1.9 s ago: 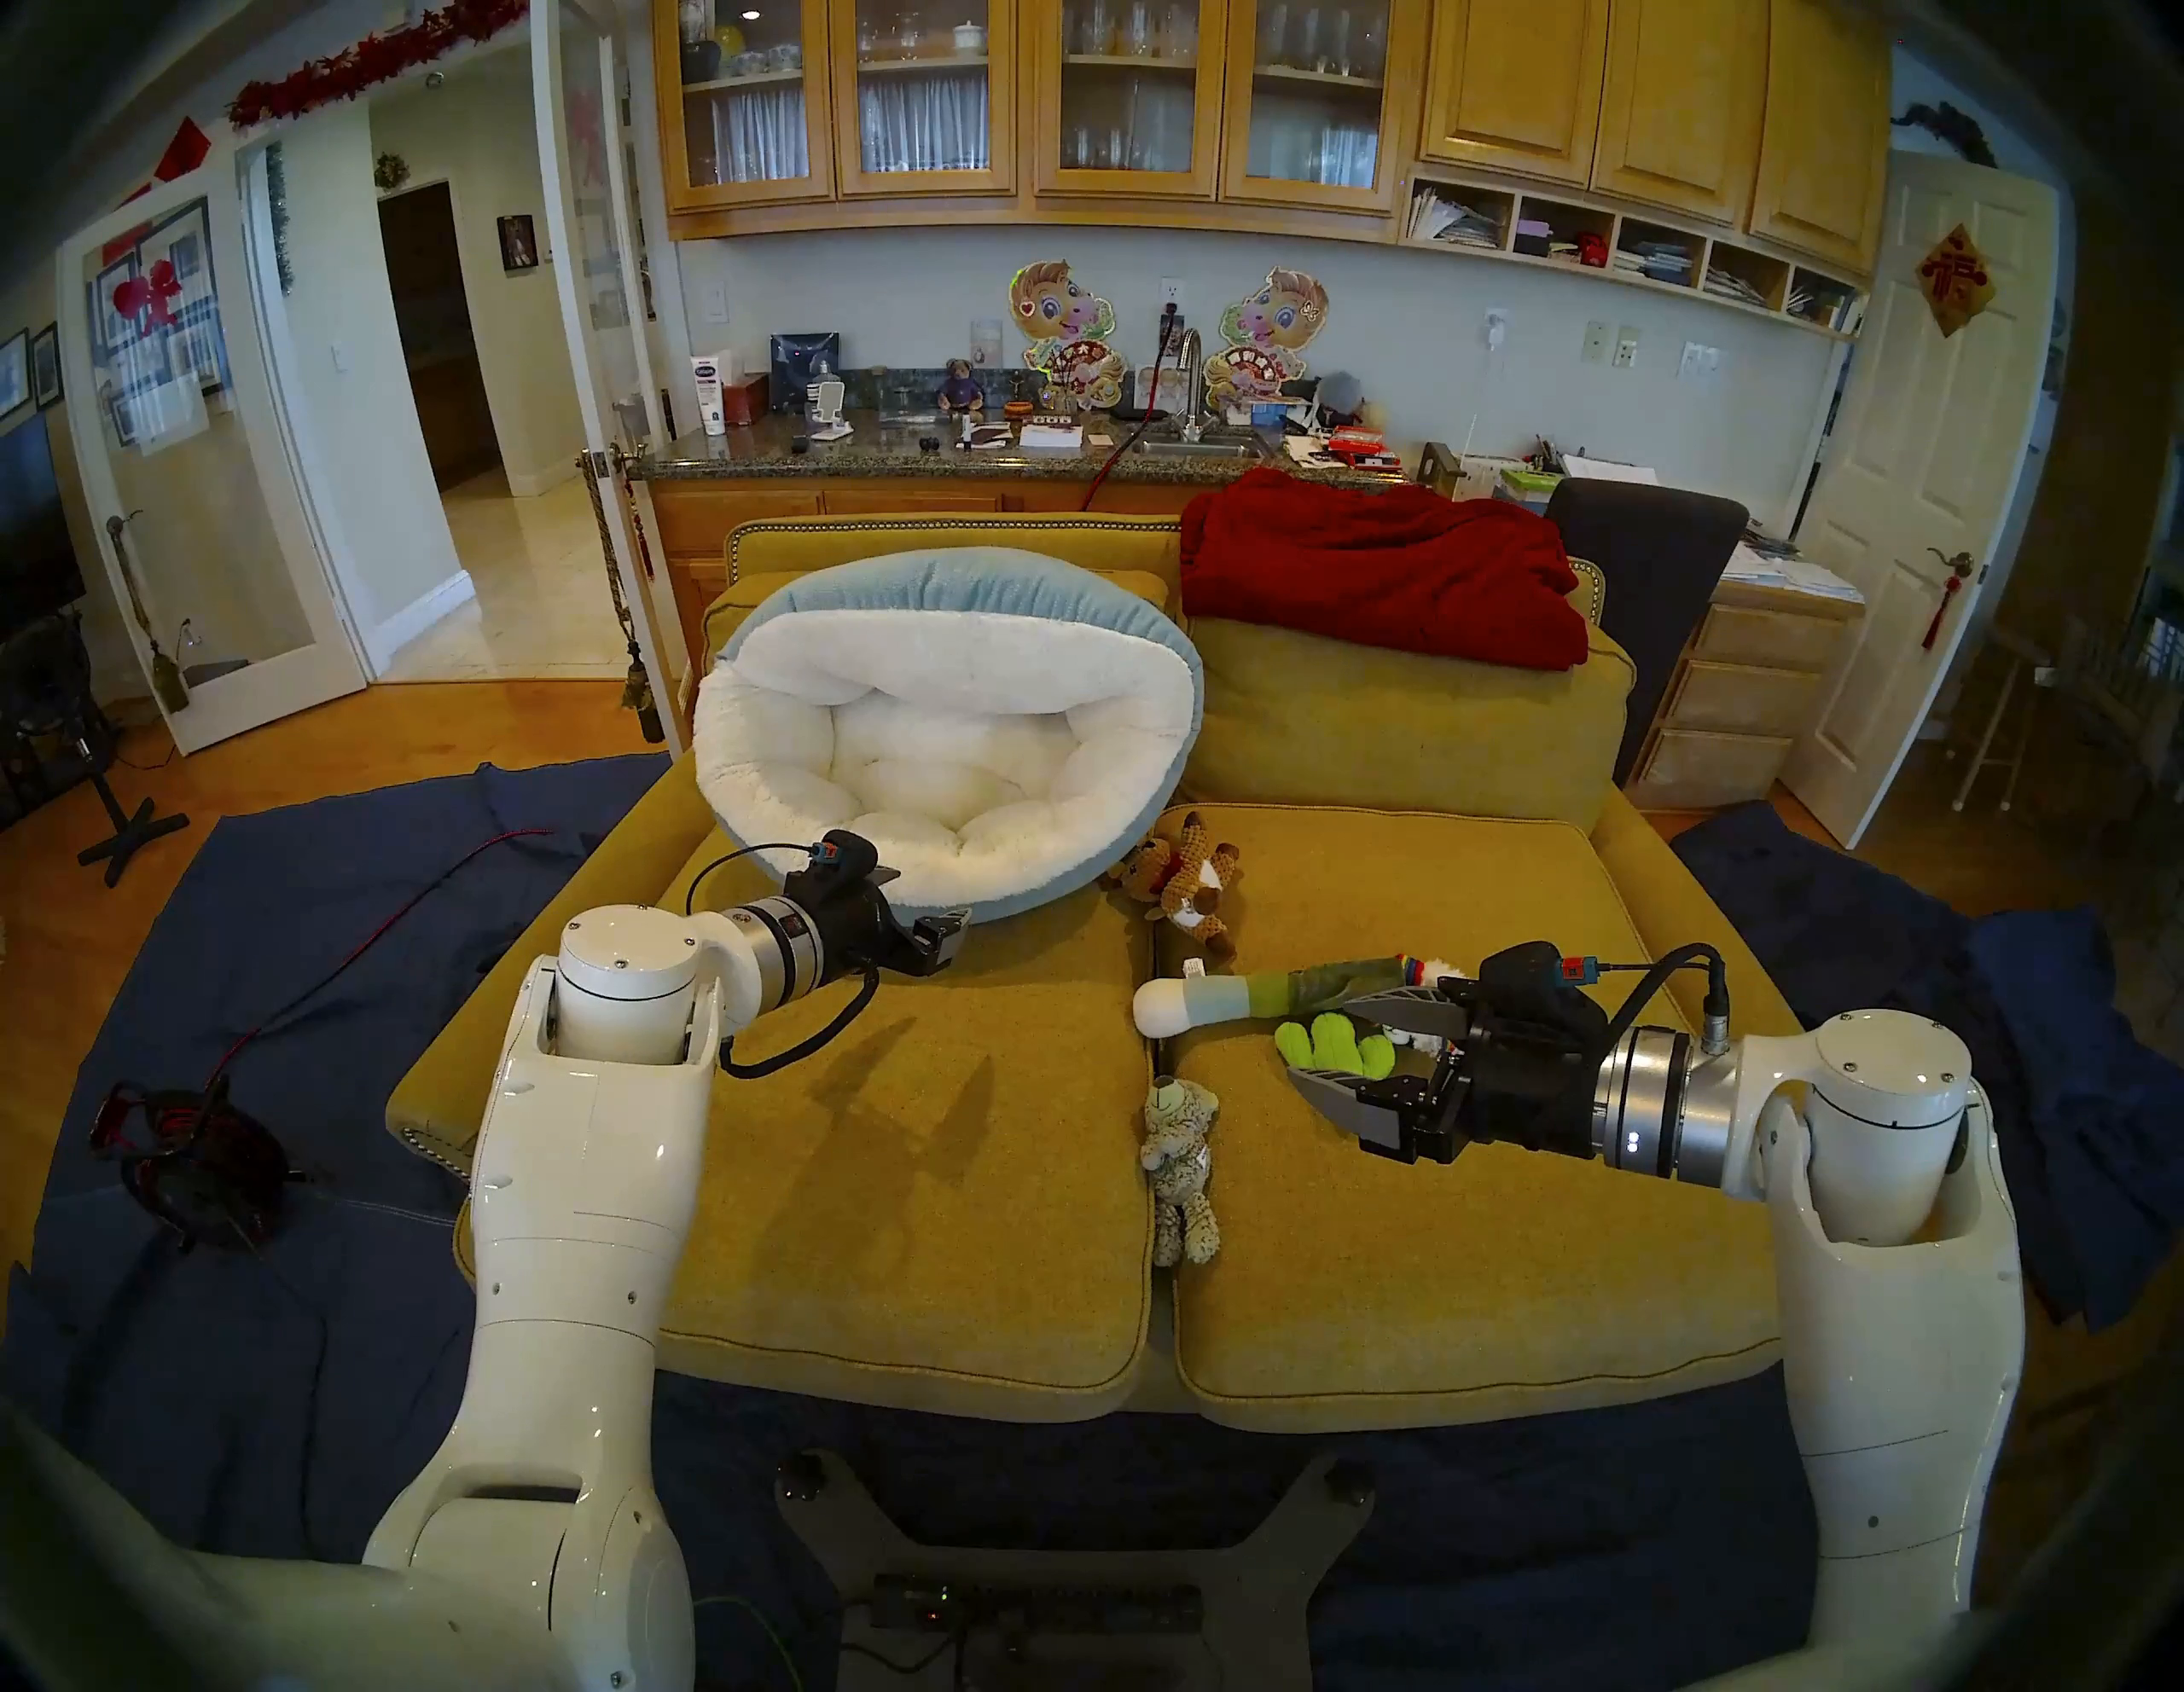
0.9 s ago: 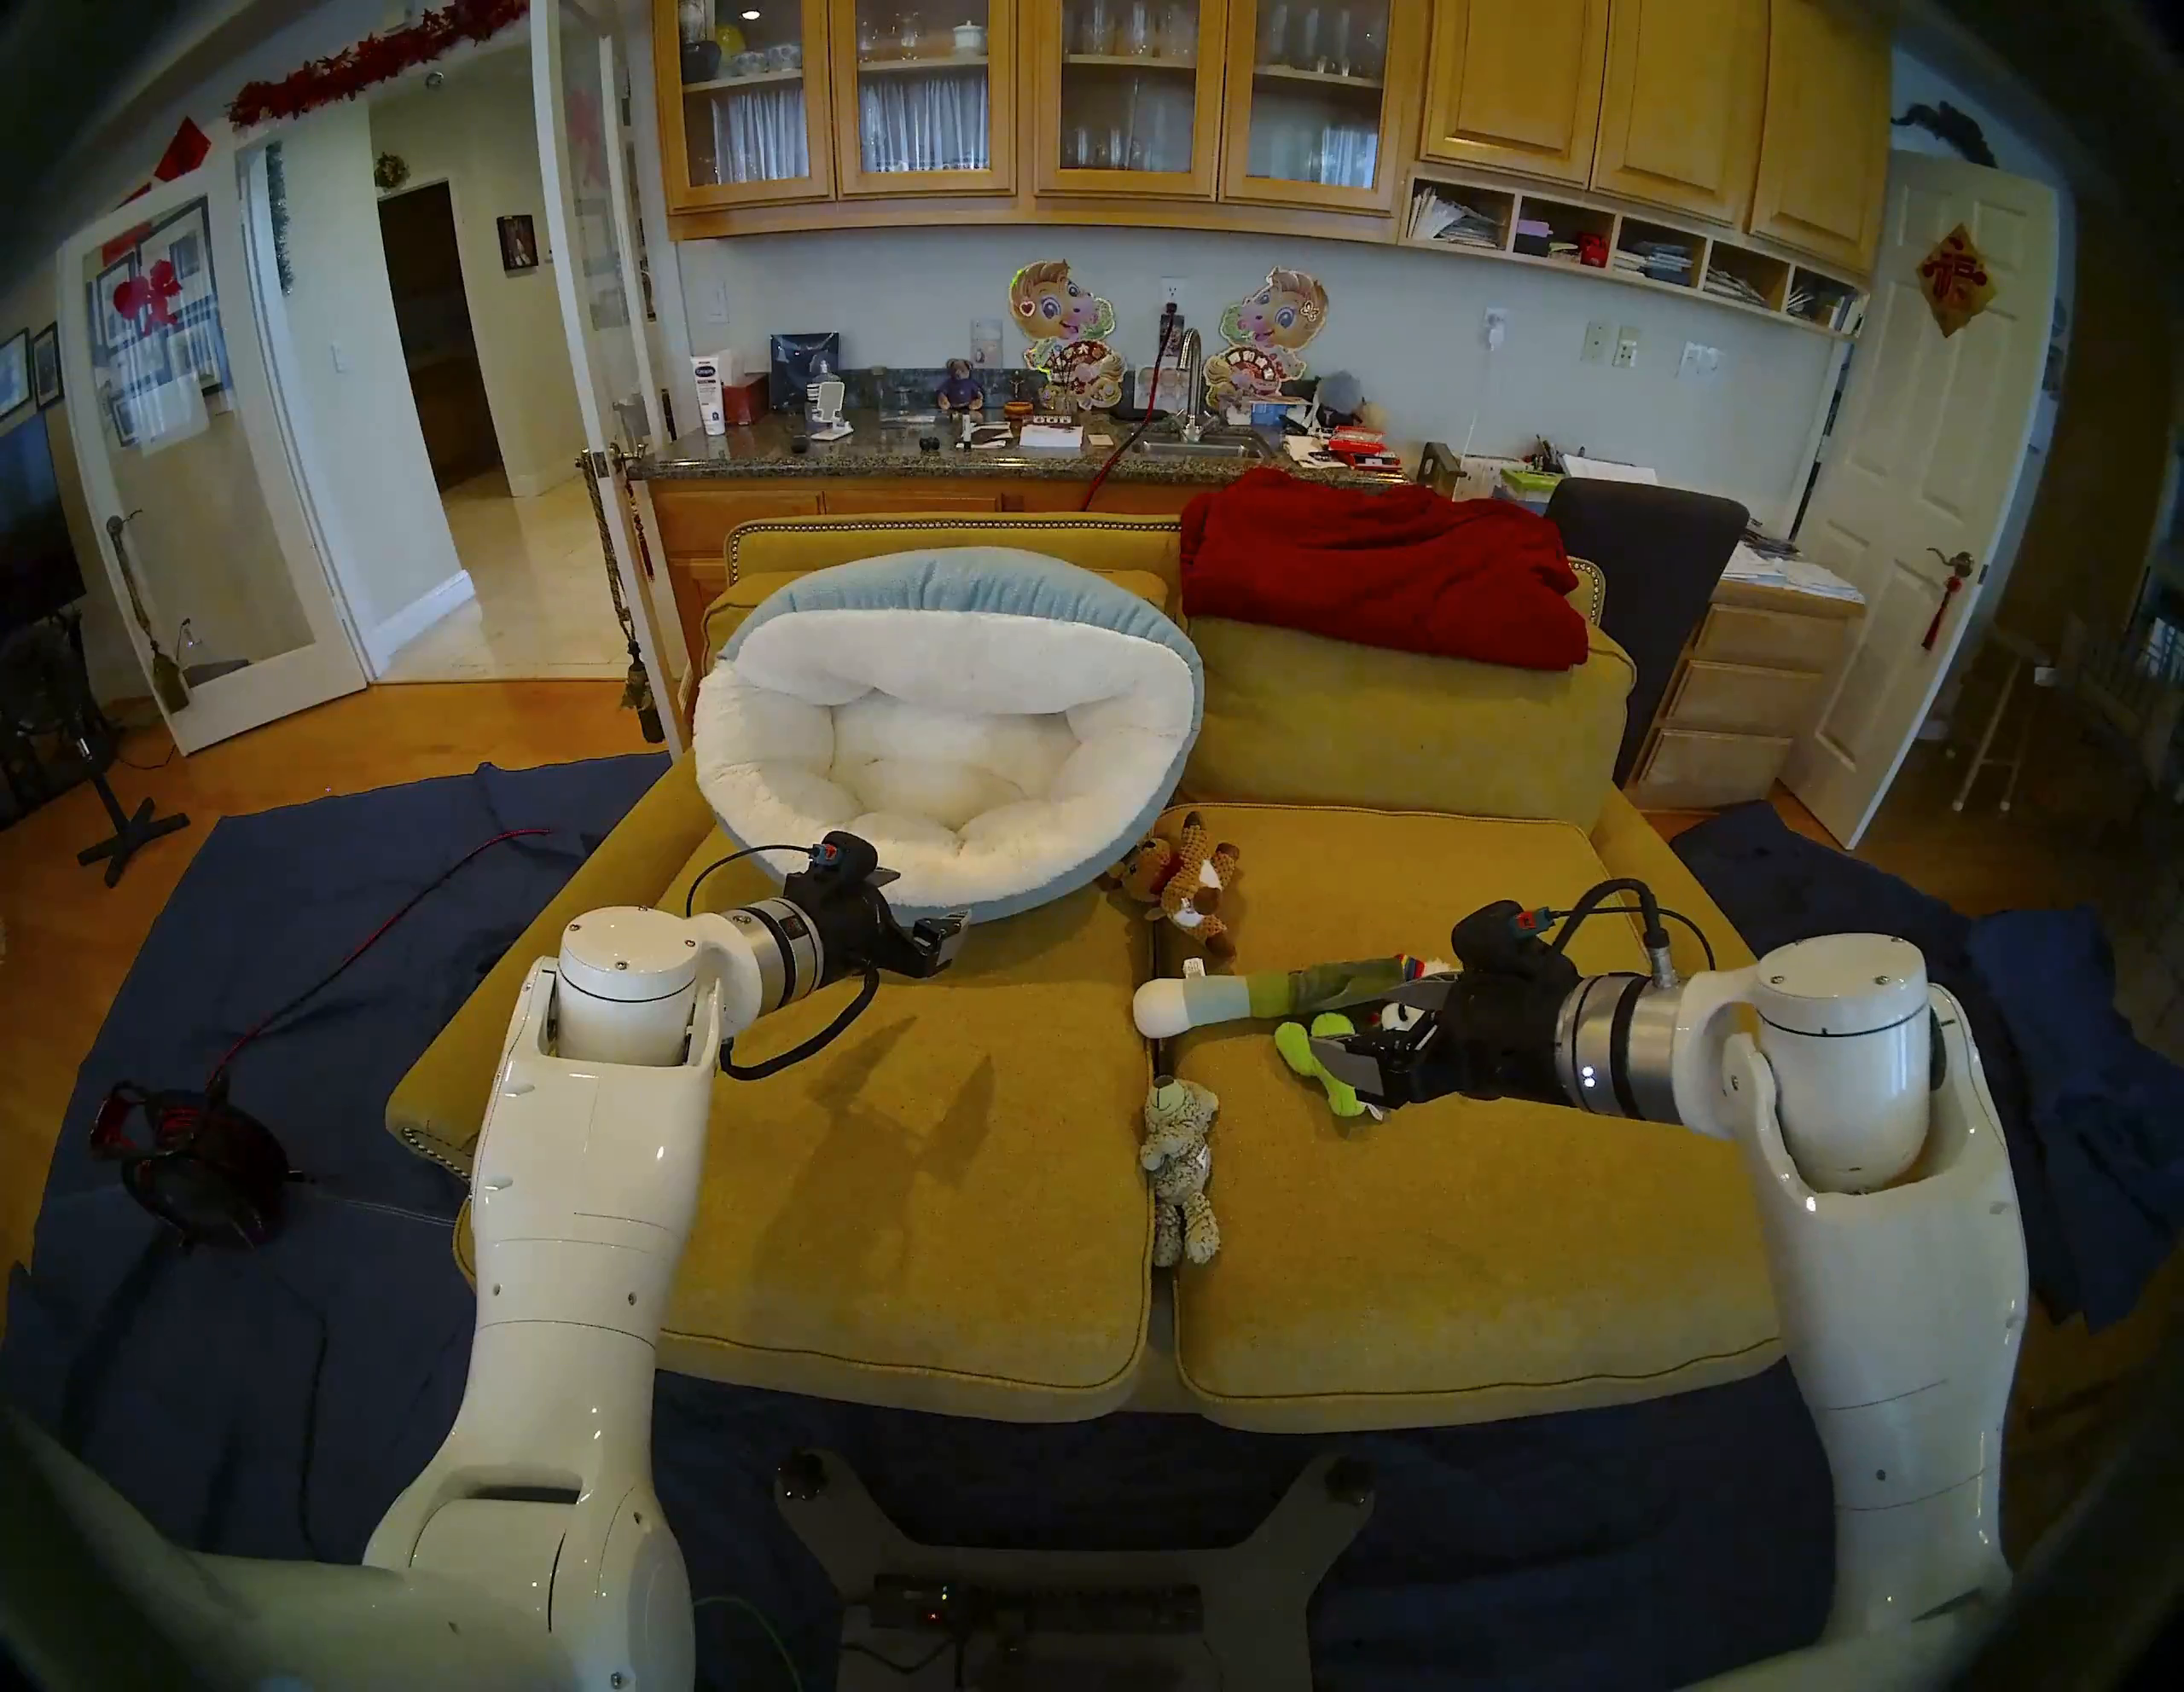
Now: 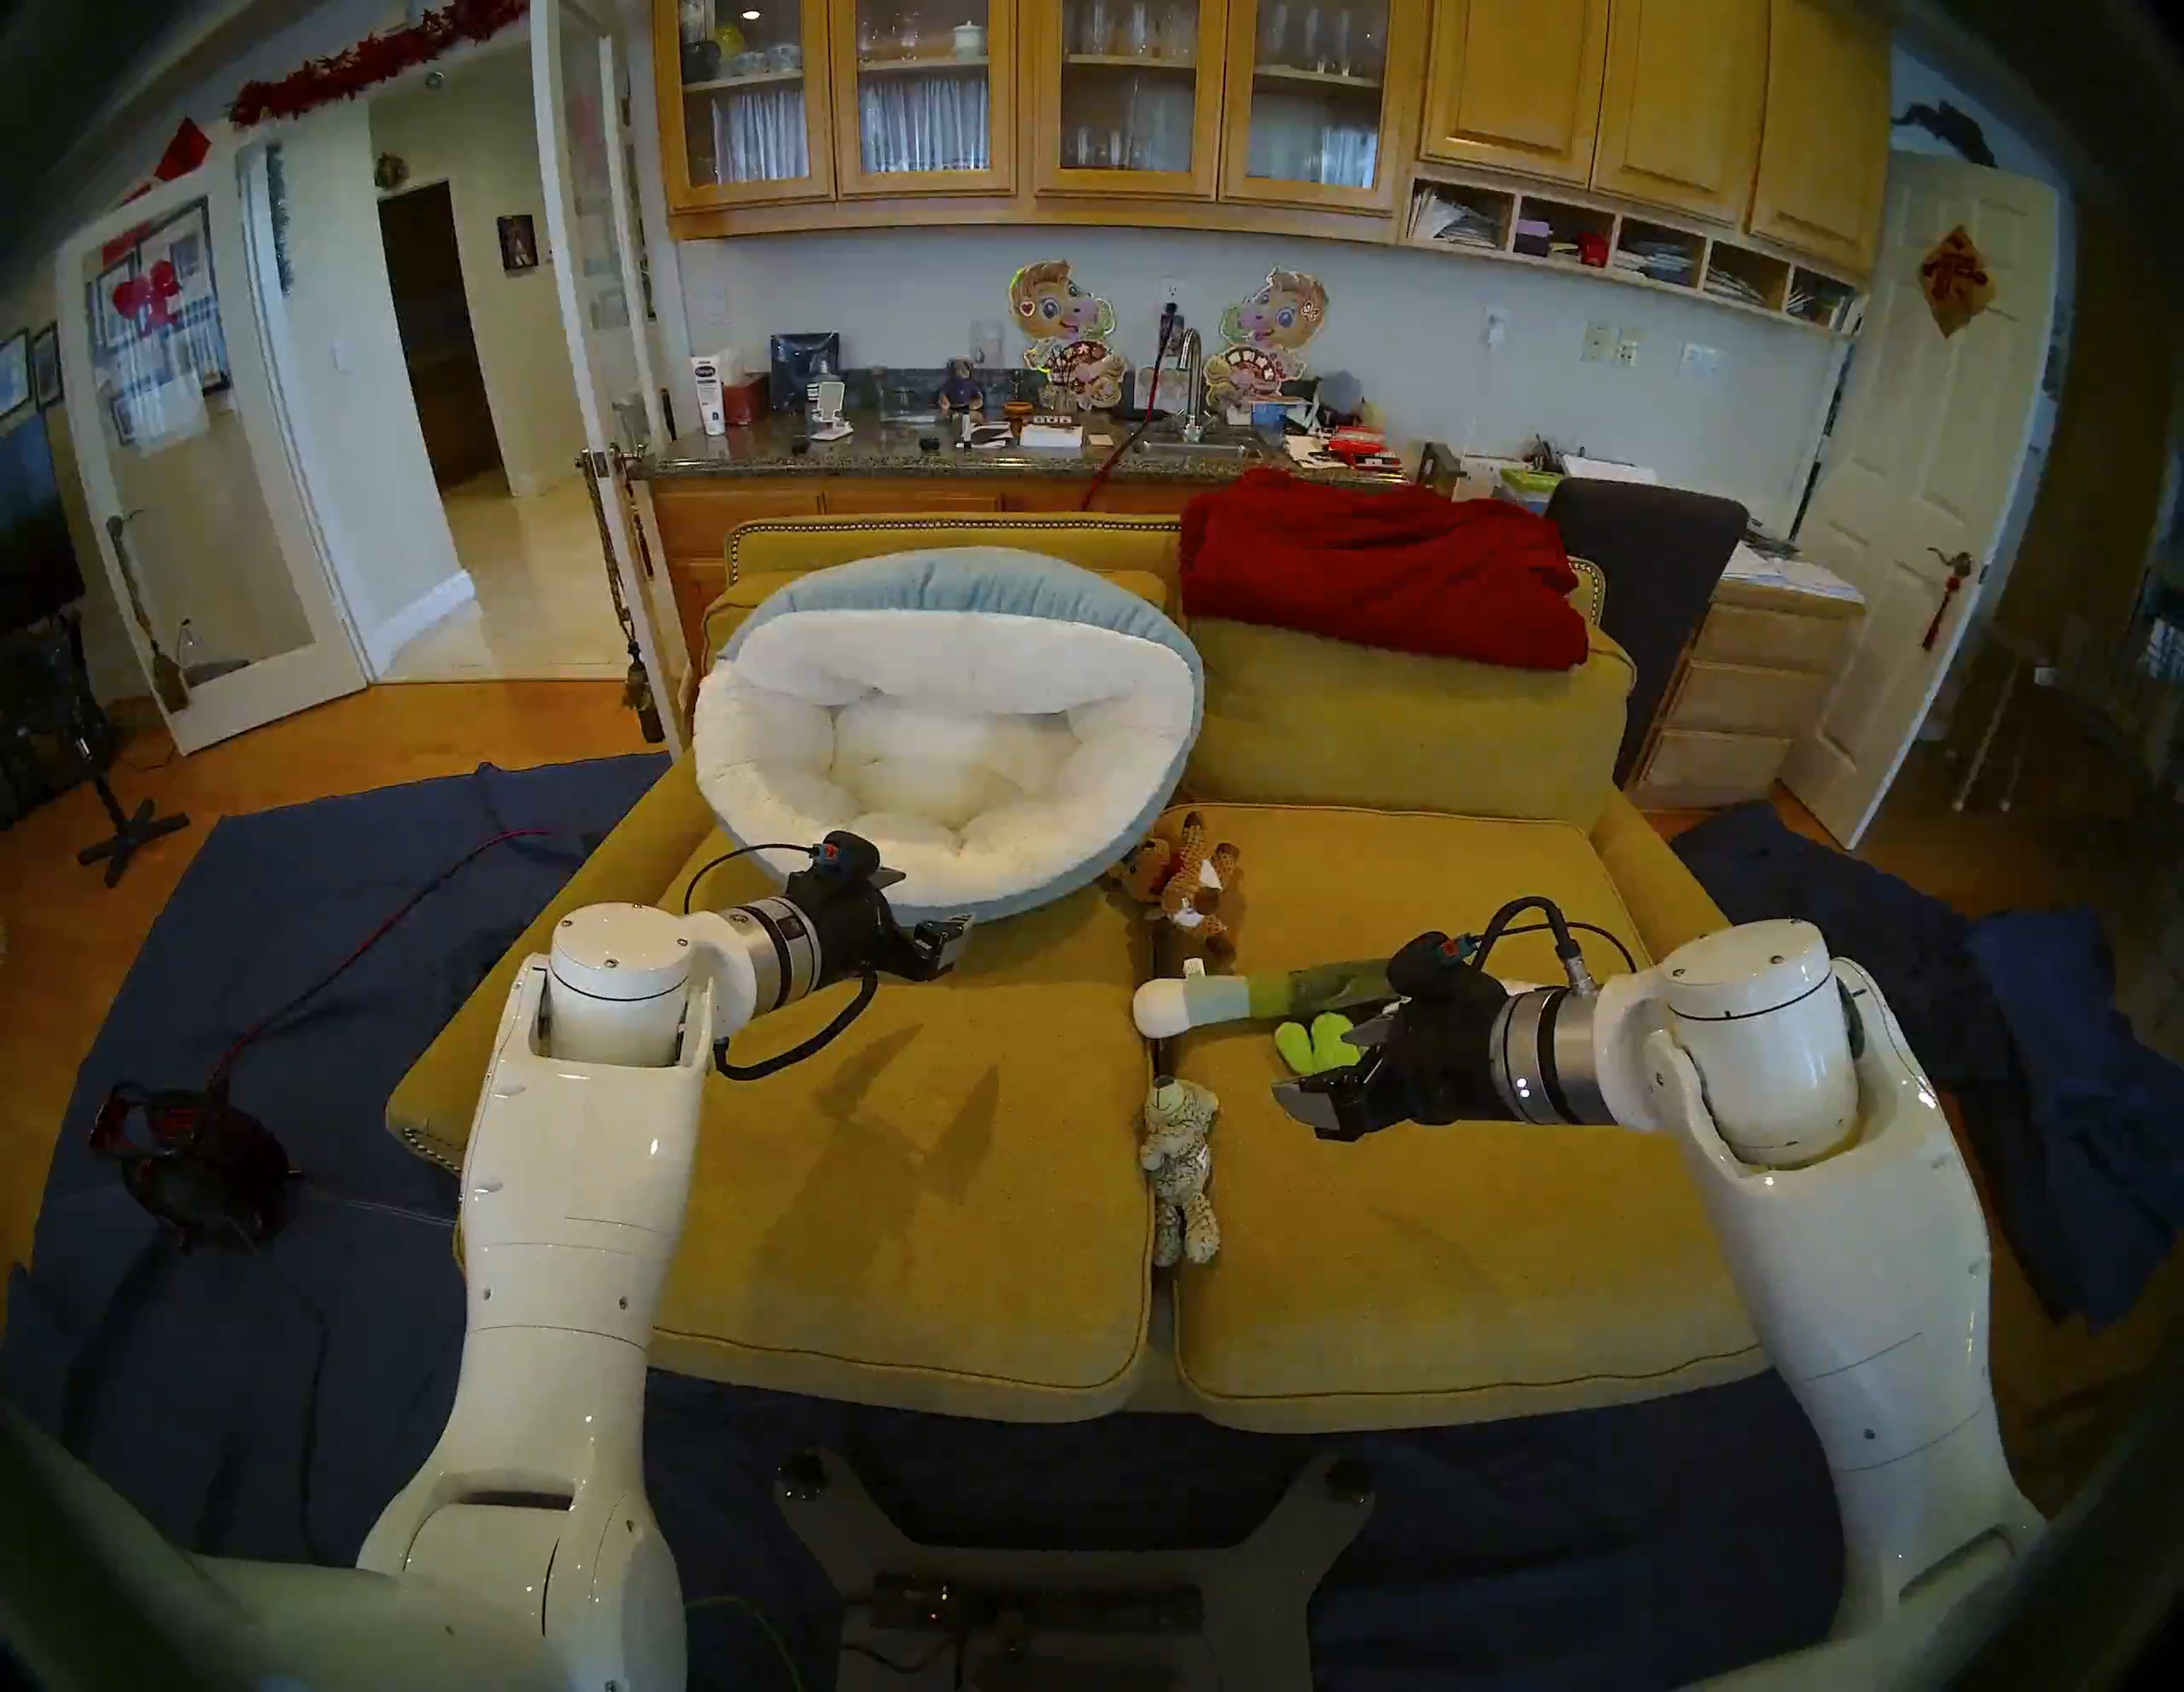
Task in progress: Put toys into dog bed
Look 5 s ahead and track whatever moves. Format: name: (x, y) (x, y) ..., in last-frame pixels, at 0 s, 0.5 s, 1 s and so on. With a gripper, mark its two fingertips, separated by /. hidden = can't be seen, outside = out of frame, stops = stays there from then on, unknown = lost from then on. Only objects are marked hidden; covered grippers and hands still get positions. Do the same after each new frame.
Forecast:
robot's left gripper: (872, 882)/(942, 923) (884, 866)/(951, 914) (823, 874)/(891, 925) (709, 909)/(777, 965) (756, 899)/(825, 962) (758, 884)/(825, 957) (753, 946)/(829, 1007) (750, 938)/(833, 987) (735, 964)/(820, 1005) stops
robot's right gripper: (1380, 1037)/(1315, 1087) (1393, 1041)/(1330, 1089) (1413, 1044)/(1354, 1092) (1416, 1047)/(1360, 1098) (1417, 1051)/(1361, 1102) (1416, 1055)/(1361, 1107) (1413, 1062)/(1358, 1116) (1414, 1069)/(1360, 1123) (1415, 1073)/(1361, 1128) (1415, 1077)/(1362, 1132) (1408, 1095)/(1353, 1151)

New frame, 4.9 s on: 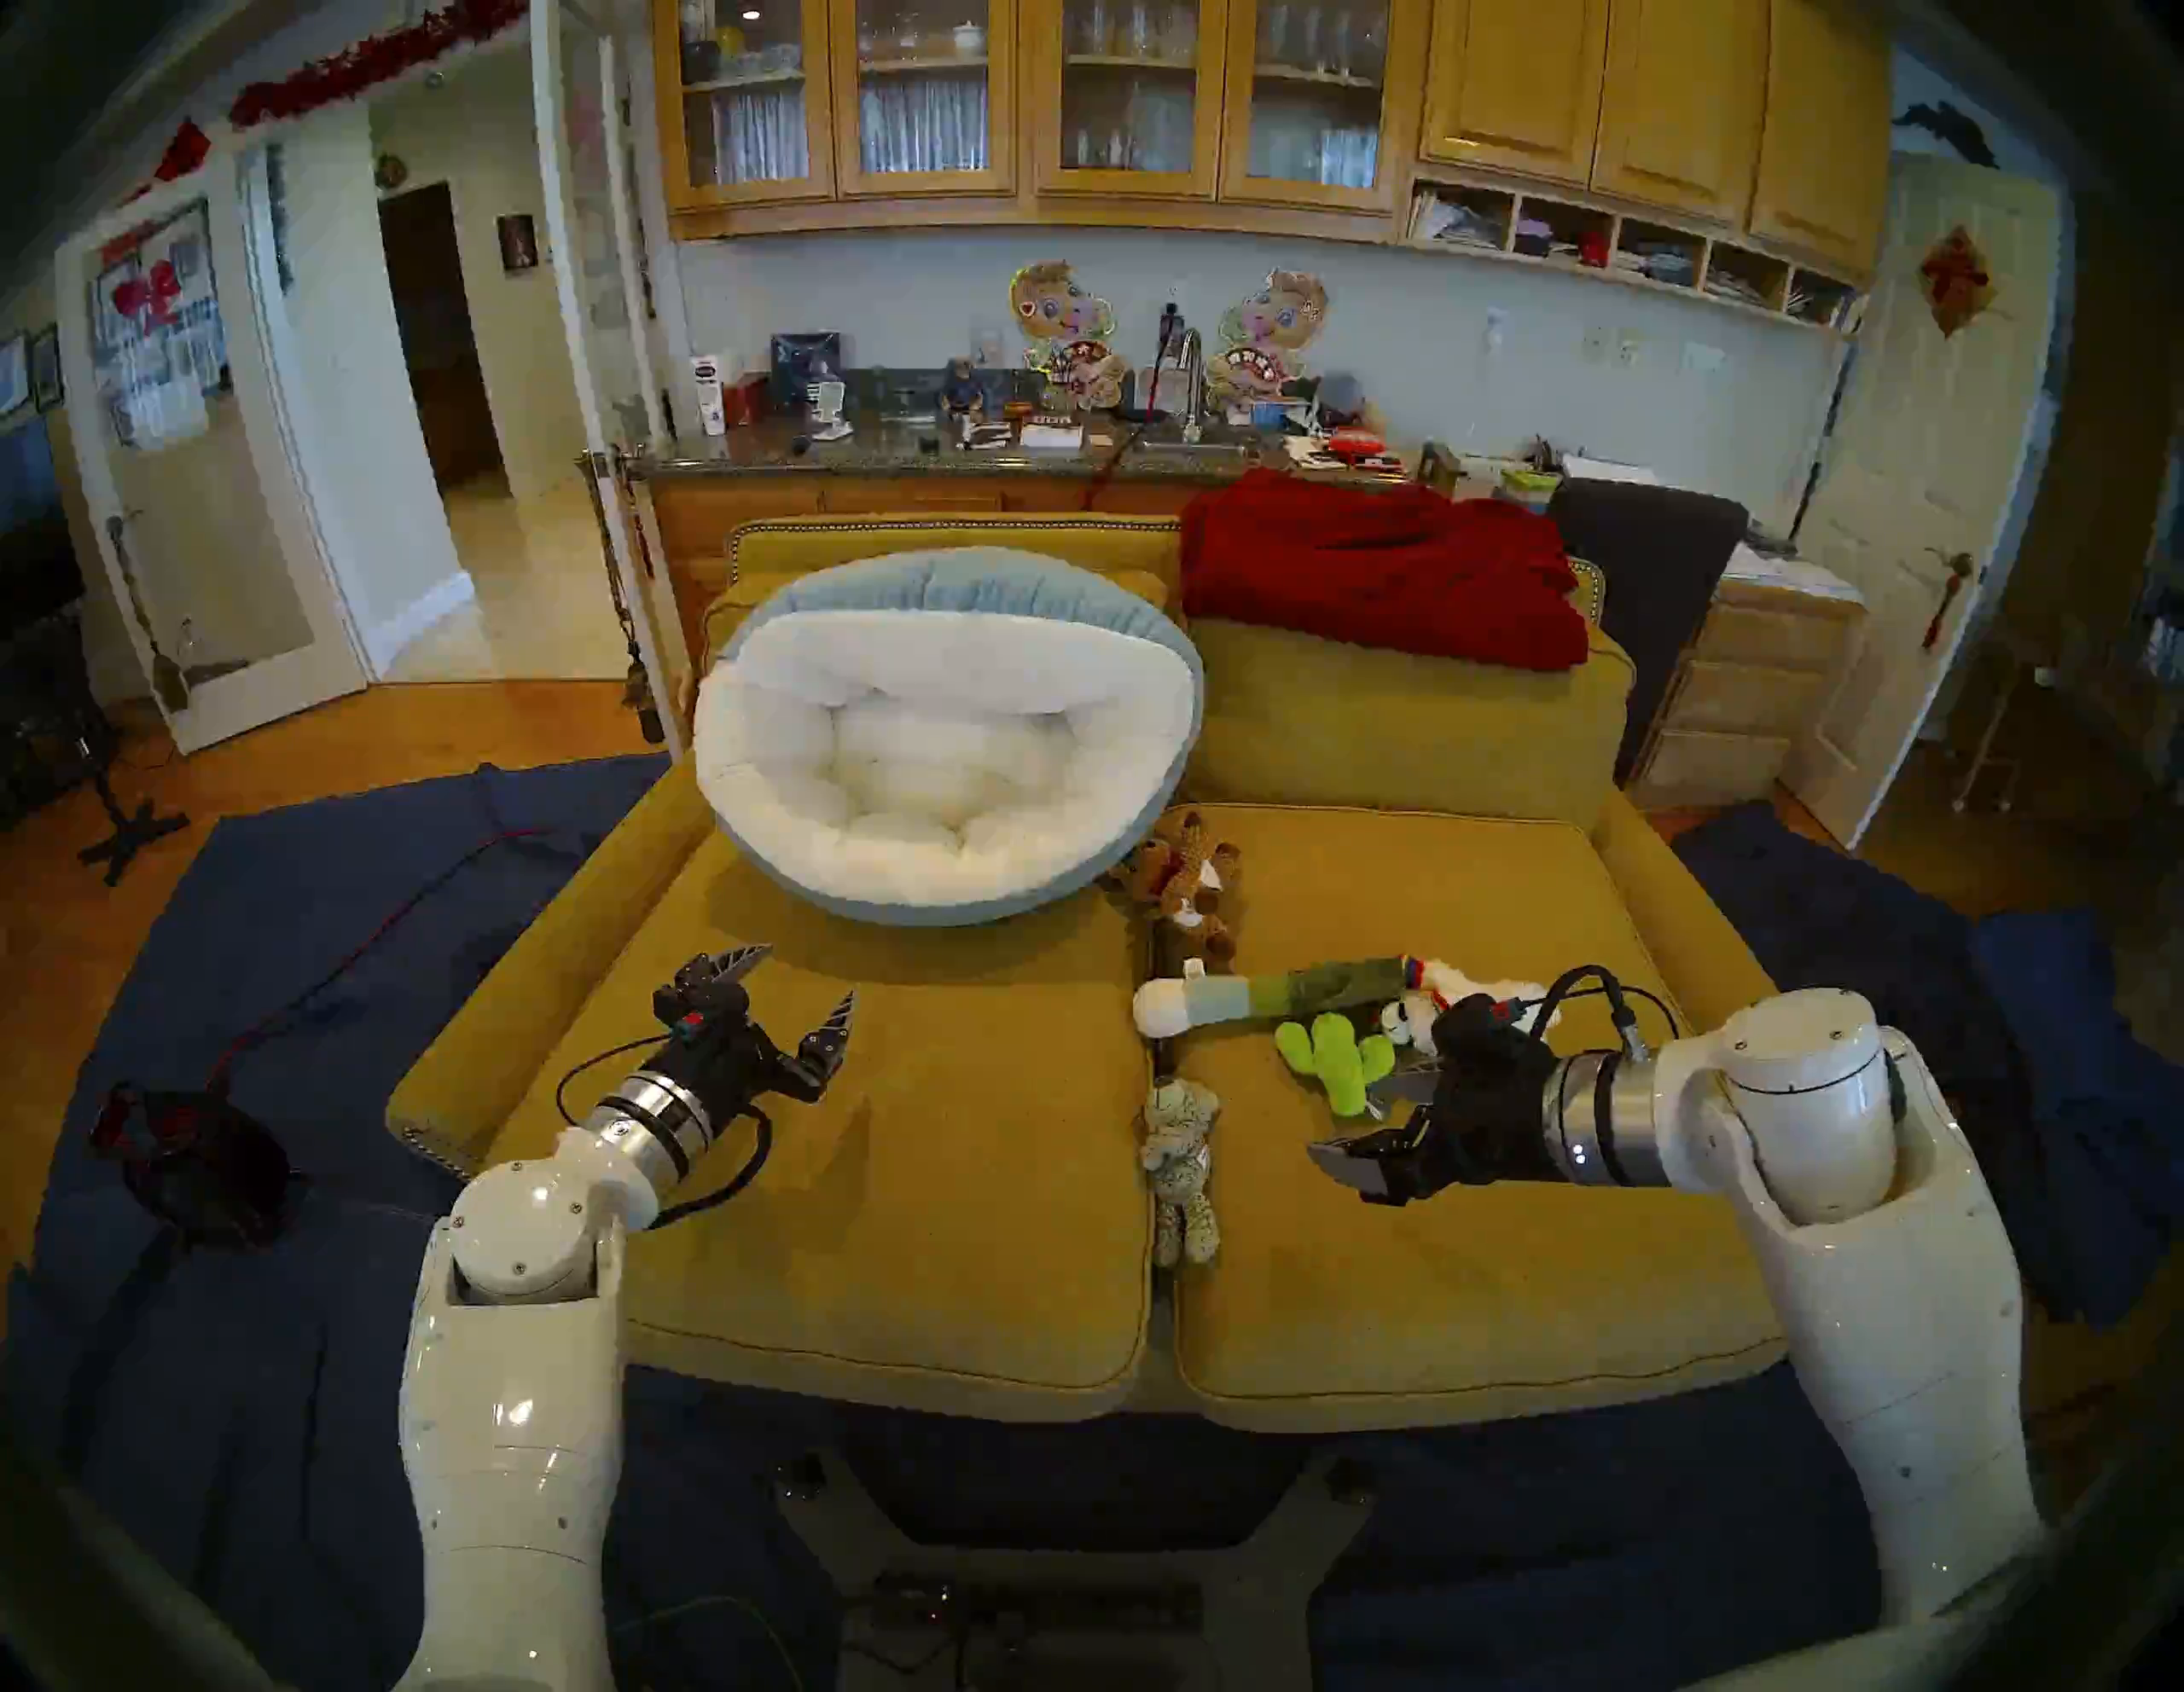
green cactus plush toy: (1334, 1061) (1334, 1061) (1334, 1061) (1334, 1061) (1332, 1057) (1331, 1052) (1305, 1037) (1228, 1003) (1152, 969) (1118, 978) (1095, 998)
robot's left gripper: (743, 971)/(825, 1015) (741, 970)/(823, 1014) (738, 970)/(820, 1013) (737, 969)/(819, 1012) (737, 969)/(819, 1012) (737, 969)/(818, 1012) (736, 969)/(818, 1012) (735, 969)/(817, 1012) (735, 969)/(817, 1012) (738, 931)/(821, 974) (723, 830)/(810, 869)
robot's right gripper: (1413, 1090)/(1358, 1146) (1378, 1090)/(1319, 1148) (1368, 1054)/(1302, 1105) (1396, 1017)/(1326, 1065) (1406, 1040)/(1336, 1084) (1405, 1051)/(1338, 1093) (1358, 1053)/(1353, 1056) (1302, 1000)/(1298, 1004) (1206, 977)/(1203, 981) (1153, 1003)/(1150, 1007) (1134, 1027)/(1130, 1032)

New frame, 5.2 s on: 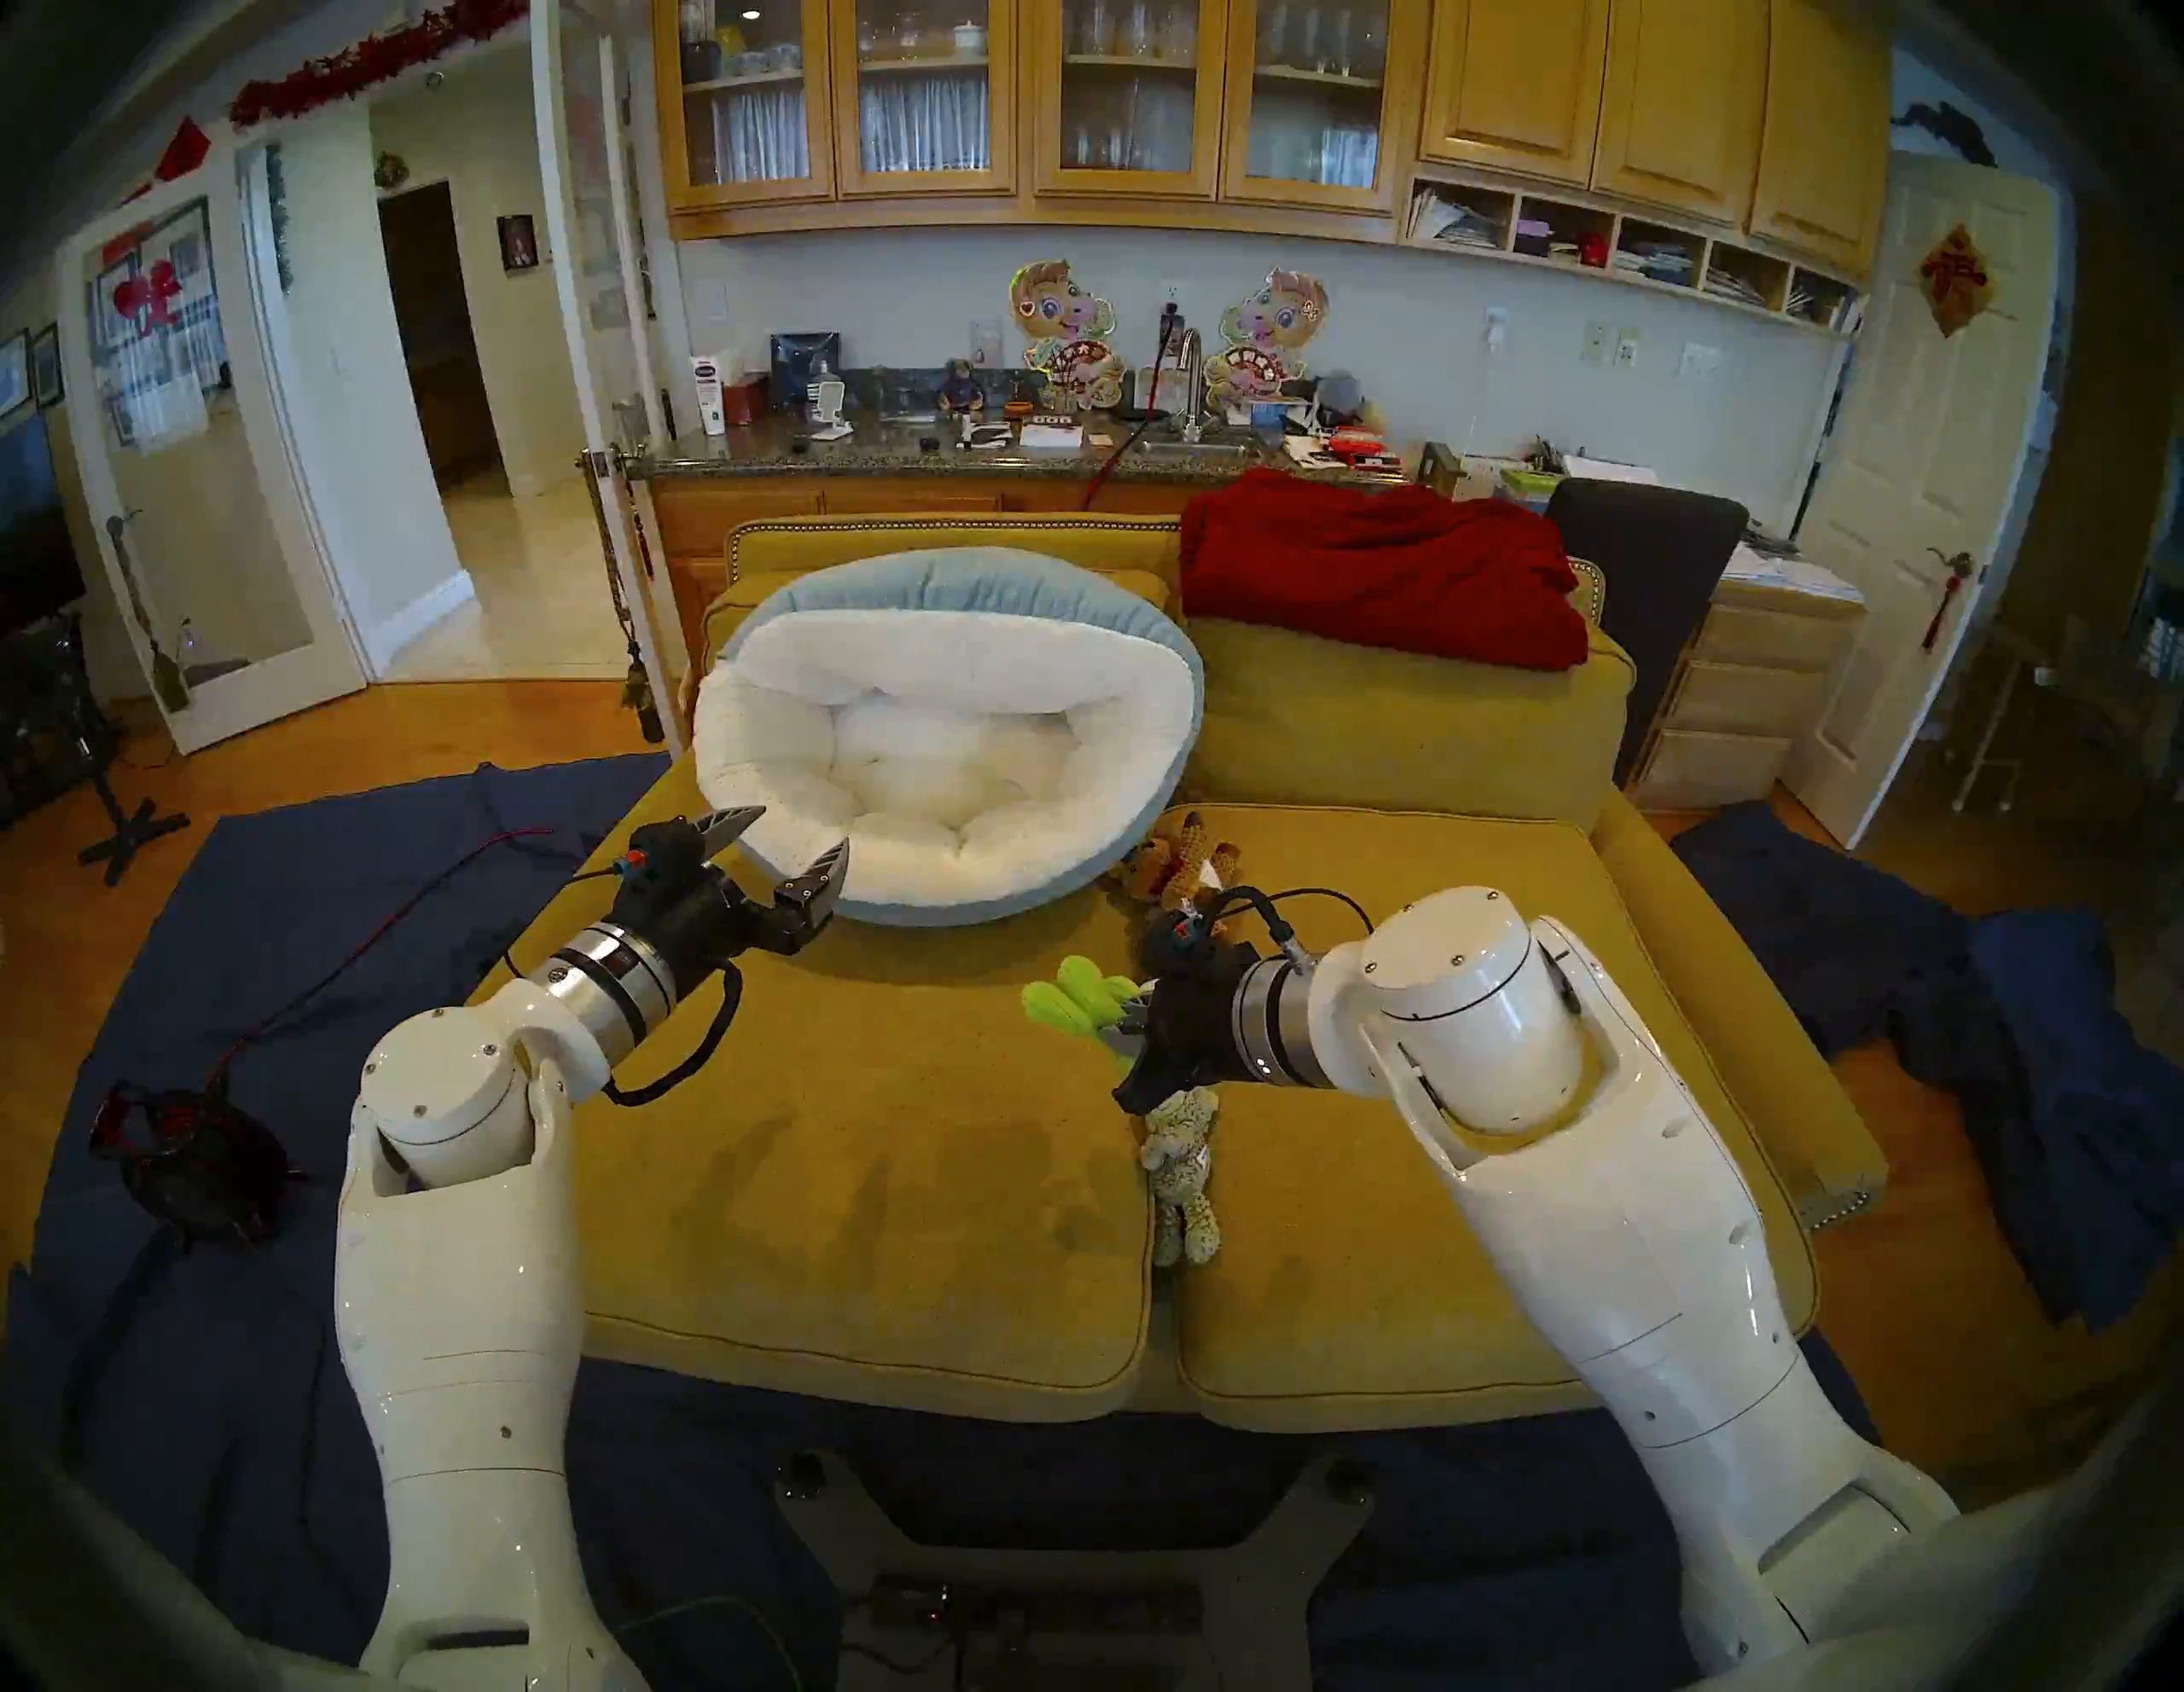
green cactus plush toy: (1085, 1006) (1062, 978) (1031, 965) (1015, 958) (1014, 951) stops
robot's left gripper: (727, 831)/(811, 866) (741, 847)/(821, 878) (770, 865)/(845, 895) (817, 891)/(877, 915) (839, 898)/(888, 913) (834, 901)/(883, 909) (807, 887)/(852, 889) (822, 878)/(864, 893) (819, 879)/(858, 901) (823, 880)/(858, 884) (891, 940)/(923, 941)
robot's right gripper: (1139, 1023)/(1136, 1027) (1121, 996)/(1117, 1000) (1081, 985)/(1078, 989) (1071, 978)/(1068, 983) (1070, 973)/(1066, 978) (1070, 967)/(1066, 972) (1067, 966)/(1064, 971) (1068, 966)/(1064, 970) (1084, 953)/(1080, 957) (1083, 958)/(1079, 962) (1068, 965)/(1065, 969)

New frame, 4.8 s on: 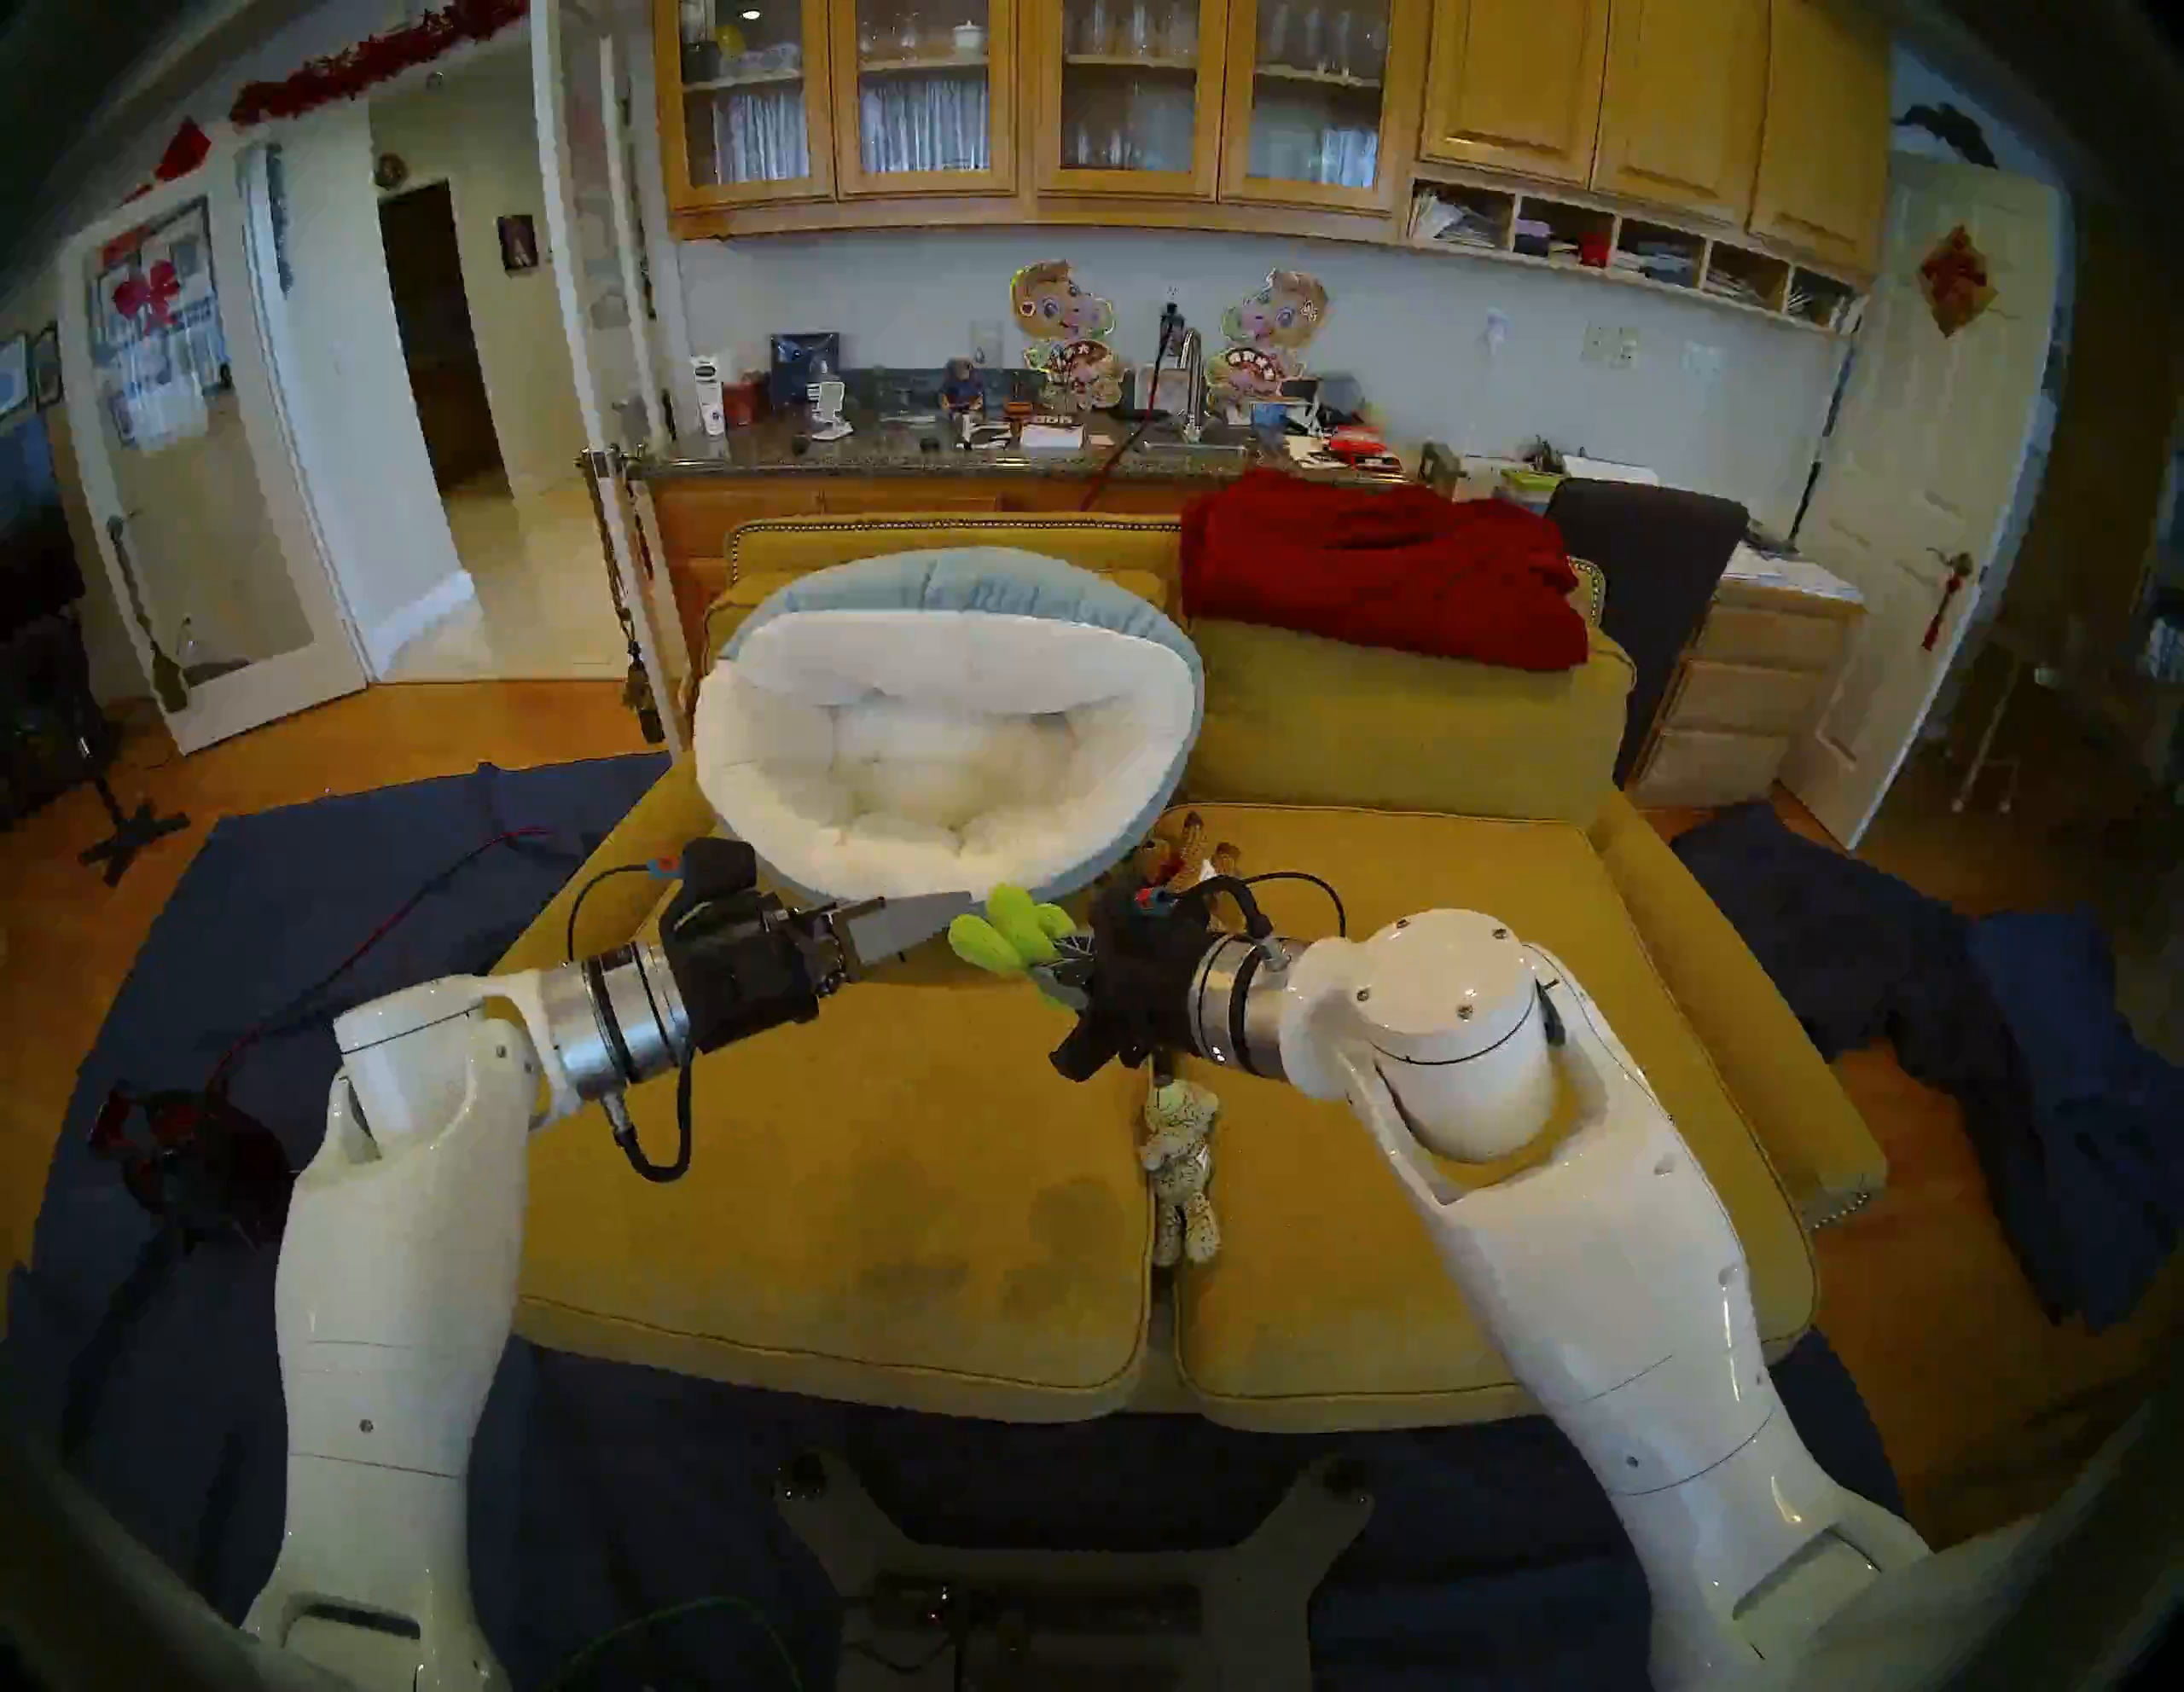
robot's left gripper: (870, 912)/(903, 912) (903, 965)/(933, 972) (889, 952)/(914, 964) (884, 954)/(918, 971) (891, 952)/(929, 968) (901, 950)/(939, 966) (927, 962)/(943, 969) stops
robot's right gripper: (1075, 965)/(1071, 969) (1071, 960)/(1068, 964) (1070, 955)/(1068, 958) (1073, 953)/(1071, 956) (1071, 955)/(1069, 958) (1061, 964)/(1059, 967) (1065, 960)/(1062, 963) (1066, 961)/(1064, 964) (1069, 963)/(1066, 967) (1088, 940)/(1027, 1016) (1090, 942)/(1023, 1029)

